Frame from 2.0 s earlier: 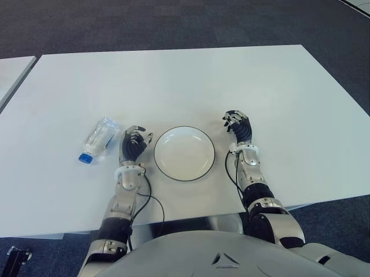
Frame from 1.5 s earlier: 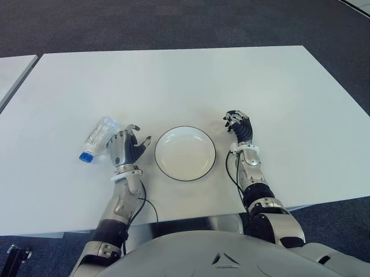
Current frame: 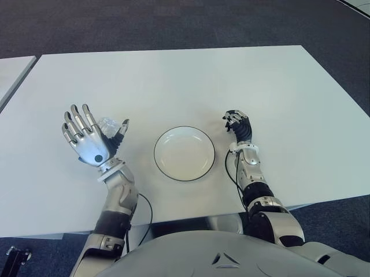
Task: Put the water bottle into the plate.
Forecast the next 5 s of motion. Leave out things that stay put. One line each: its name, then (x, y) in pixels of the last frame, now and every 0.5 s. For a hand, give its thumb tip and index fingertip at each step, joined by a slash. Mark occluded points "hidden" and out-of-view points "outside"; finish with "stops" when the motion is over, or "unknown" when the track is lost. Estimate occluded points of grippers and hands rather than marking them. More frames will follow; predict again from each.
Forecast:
clear water bottle with blue cap: (99, 140) (96, 134) (94, 128) (94, 124) (94, 121) (95, 121) (96, 121) stops
left robot hand: (127, 120)/(85, 105) (125, 122)/(87, 108) (122, 124)/(89, 111) (122, 125)/(92, 110) (123, 123)/(95, 108) (122, 124)/(96, 107) (122, 124)/(97, 106) (122, 124)/(100, 109) stops

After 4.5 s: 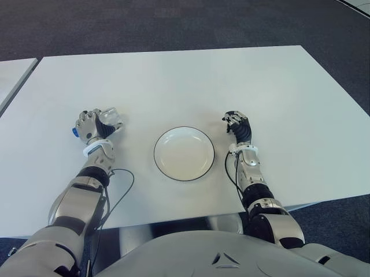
clear water bottle with blue cap: (97, 122) (99, 121) (101, 121) (103, 120) (109, 115) (114, 111) (123, 108) (140, 110) (161, 122) (178, 138) (183, 149)
left robot hand: (122, 123)/(100, 110) (123, 123)/(101, 110) (124, 122)/(103, 109) (125, 121)/(104, 109) (131, 118)/(110, 103) (137, 115)/(117, 97) (145, 113)/(126, 92) (162, 117)/(146, 93) (180, 132)/(170, 106) (193, 152)/(189, 125) (198, 163)/(197, 137)

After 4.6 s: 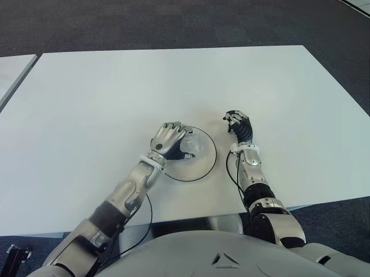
clear water bottle with blue cap: (179, 141) (184, 151) (185, 150) (185, 150) (185, 150) (183, 147) (180, 141) (174, 134) (166, 129) (162, 126) (157, 122)
white plate with dark rim: (186, 154) (186, 154) (186, 154) (186, 154) (186, 154) (185, 151) (183, 145) (177, 139) stops
left robot hand: (194, 156)/(191, 130) (199, 164)/(199, 138) (199, 164)/(199, 137) (200, 164)/(203, 135) (200, 165)/(207, 131) (198, 159)/(204, 125) (197, 151)/(198, 117) (194, 142)/(183, 109) (186, 133)/(165, 103) (175, 129)/(149, 104) (165, 125)/(133, 105)

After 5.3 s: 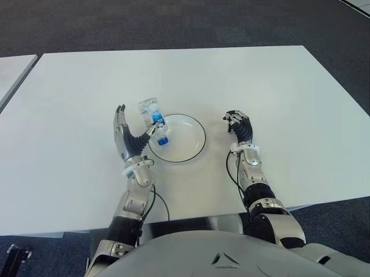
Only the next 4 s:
clear water bottle with blue cap: (154, 120) (169, 121) (183, 123) (180, 131) stops
left robot hand: (158, 123)/(124, 105) (163, 128)/(138, 104) (167, 134)/(151, 102) (170, 135)/(157, 102) (166, 132)/(148, 103) (155, 130)/(131, 107) (145, 131)/(117, 114) (134, 132)/(116, 122) (133, 128)/(125, 124)

